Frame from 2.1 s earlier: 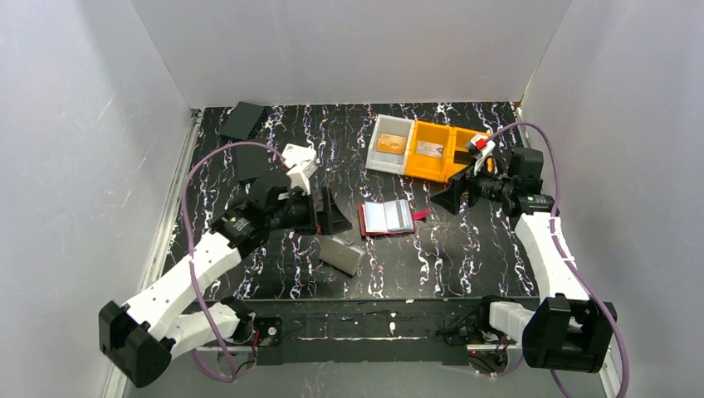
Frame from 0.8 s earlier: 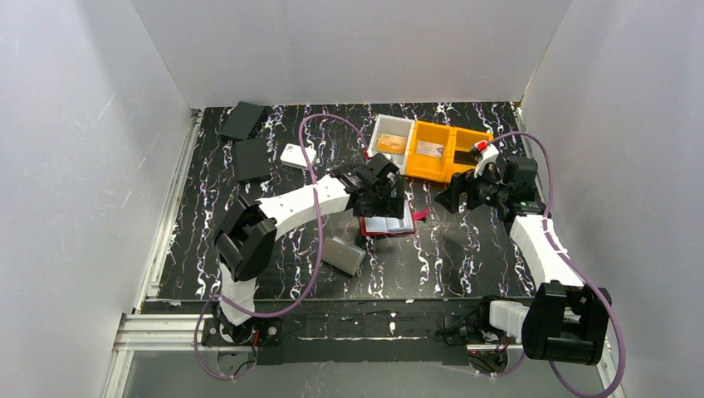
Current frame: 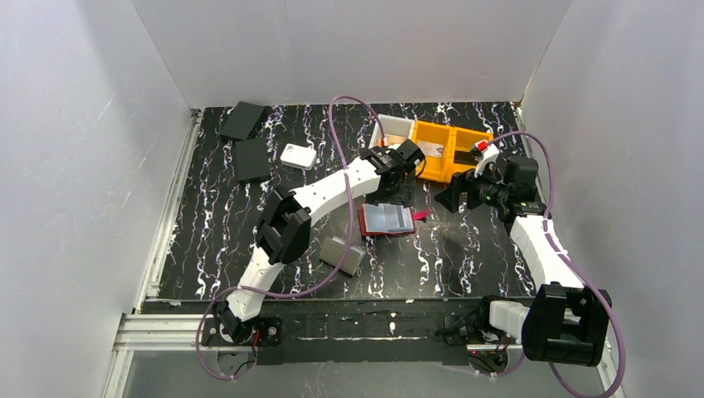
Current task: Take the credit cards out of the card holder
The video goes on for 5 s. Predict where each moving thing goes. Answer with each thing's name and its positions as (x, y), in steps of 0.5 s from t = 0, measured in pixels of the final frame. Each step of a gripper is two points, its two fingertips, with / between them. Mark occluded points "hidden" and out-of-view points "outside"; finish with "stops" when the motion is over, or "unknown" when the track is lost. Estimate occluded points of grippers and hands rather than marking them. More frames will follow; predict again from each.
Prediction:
red card holder: (387, 218) (387, 218) (387, 218) (381, 218) (372, 218) stops
robot's left gripper: (378, 204)/(402, 206) (381, 210)/(405, 212) (381, 213)/(404, 216) (385, 216)/(394, 217) (364, 216)/(372, 216) (364, 215)/(378, 218) (360, 209)/(378, 220) (365, 214)/(379, 224) (368, 214)/(377, 220) (366, 214)/(376, 216) (367, 209)/(372, 209)

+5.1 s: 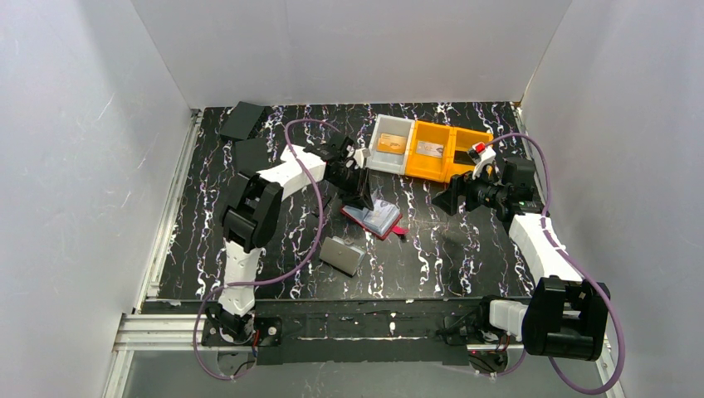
red card holder: (372, 218) (375, 220) (379, 223) (393, 227) (393, 212) (394, 209) (394, 208) (395, 206) (396, 205) (396, 208) (401, 215)
silver credit card: (382, 215) (384, 218) (386, 220) (390, 220) (387, 204) (389, 202) (391, 202) (392, 201) (394, 200) (393, 203) (394, 212)
robot's left gripper: (367, 210)/(373, 210) (366, 209)/(367, 209) (376, 220)/(376, 220) (389, 227)/(389, 226) (391, 219)/(391, 219) (394, 210)/(394, 209) (397, 207)/(397, 207) (396, 206)/(396, 205) (390, 203)/(391, 201) (389, 204)/(389, 203) (384, 209)/(385, 208)
robot's right gripper: (433, 199)/(453, 190) (430, 202)/(448, 193) (407, 211)/(417, 204) (404, 217)/(406, 217) (400, 216)/(403, 217) (400, 209)/(402, 212) (400, 207)/(401, 209) (401, 207)/(401, 207) (403, 206)/(403, 206) (403, 207)/(403, 207) (401, 212)/(401, 212)

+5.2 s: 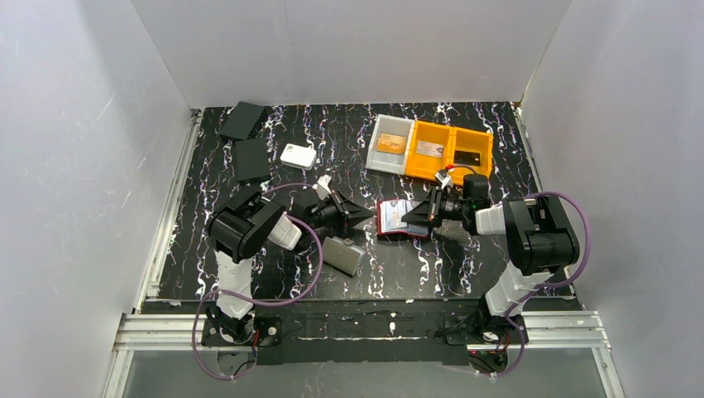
robot's left gripper: (374, 213)/(374, 212) (371, 213)/(372, 210) (379, 219)/(383, 213) (382, 222)/(386, 216) (384, 222)/(388, 216) (373, 223)/(378, 217) (383, 216)/(387, 210) (383, 221)/(387, 215) (388, 218)/(388, 217) stops

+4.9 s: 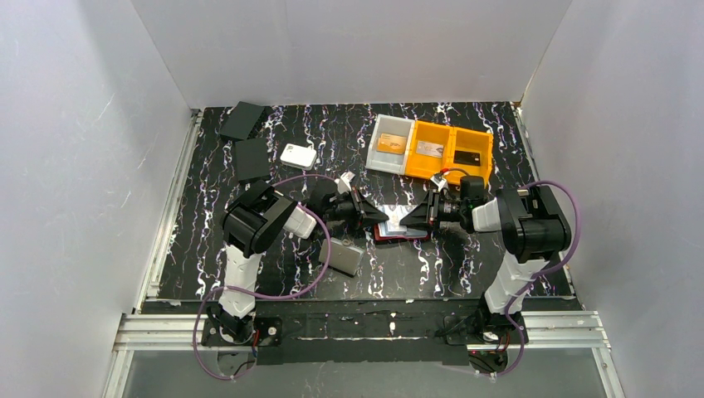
silver credit card: (397, 218) (398, 218) (398, 219) (398, 220) (399, 221) (400, 221) (401, 222) (402, 222) (406, 221) (413, 212) (425, 177)
robot's left gripper: (389, 218)/(389, 218) (388, 220)/(388, 220) (387, 221)/(387, 220) (385, 221)/(385, 221) (384, 222)/(385, 222) (386, 225)/(386, 224) (388, 227)/(388, 226) (388, 228)/(389, 227) (387, 227)/(387, 226) (385, 227)/(385, 226) (378, 230)/(381, 225)
robot's right gripper: (400, 221)/(400, 223) (402, 222)/(402, 222) (402, 223)/(402, 223) (400, 224)/(400, 224) (400, 225)/(400, 225) (399, 223)/(400, 225) (399, 220)/(400, 222) (402, 218)/(402, 218) (403, 217)/(403, 217) (409, 217)/(409, 217) (422, 201)/(422, 201)

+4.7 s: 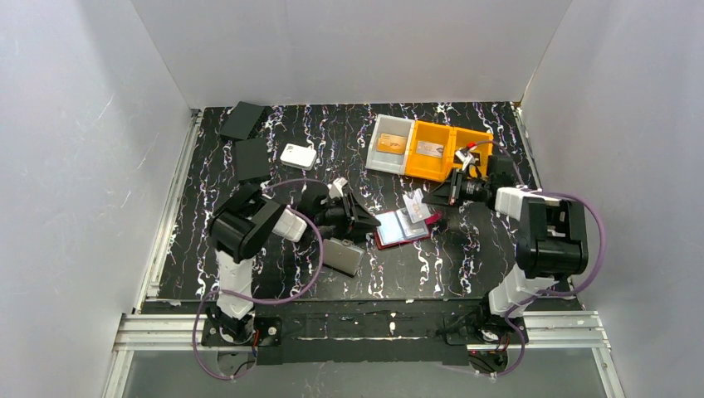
silver credit card: (416, 206) (431, 157) (431, 142) (430, 147) (429, 153) stops
robot's left gripper: (377, 228)/(380, 223) (341, 192)/(358, 189) (311, 204)/(329, 201) (313, 213)/(329, 209) (313, 216)/(330, 212) (313, 218)/(329, 213) (313, 218)/(330, 214) (315, 220)/(331, 214) (323, 220)/(336, 211) (337, 229)/(350, 224) (349, 234)/(365, 231)
robot's right gripper: (423, 199)/(423, 199) (438, 149)/(438, 149) (435, 133)/(435, 133) (429, 145)/(429, 145) (428, 157)/(428, 157) (425, 156)/(425, 156) (426, 150)/(426, 150) (429, 143)/(433, 136) (427, 146)/(441, 132) (430, 183)/(449, 167) (439, 178)/(459, 165)

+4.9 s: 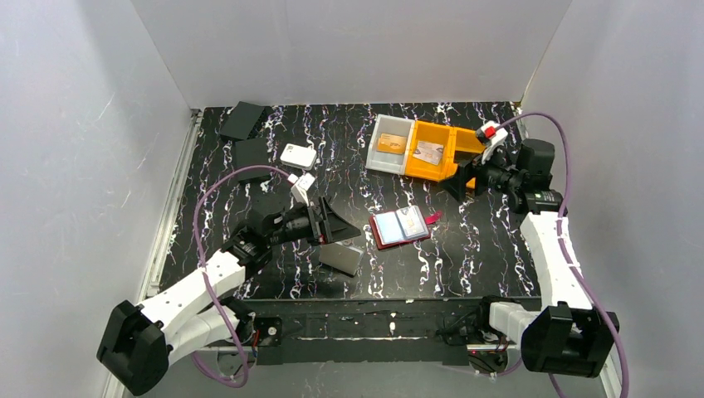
robot's left gripper: (346, 233)/(360, 231) (358, 235)/(376, 233) (376, 231)/(396, 229) (395, 229)/(404, 228) (396, 232)/(405, 230) (395, 230)/(404, 226) (396, 229)/(405, 225) stops
robot's right gripper: (439, 181)/(459, 166) (435, 188)/(453, 177) (430, 202)/(443, 197) (421, 212)/(423, 212) (417, 217)/(419, 217) (415, 217)/(419, 217) (413, 217)/(416, 217) stops

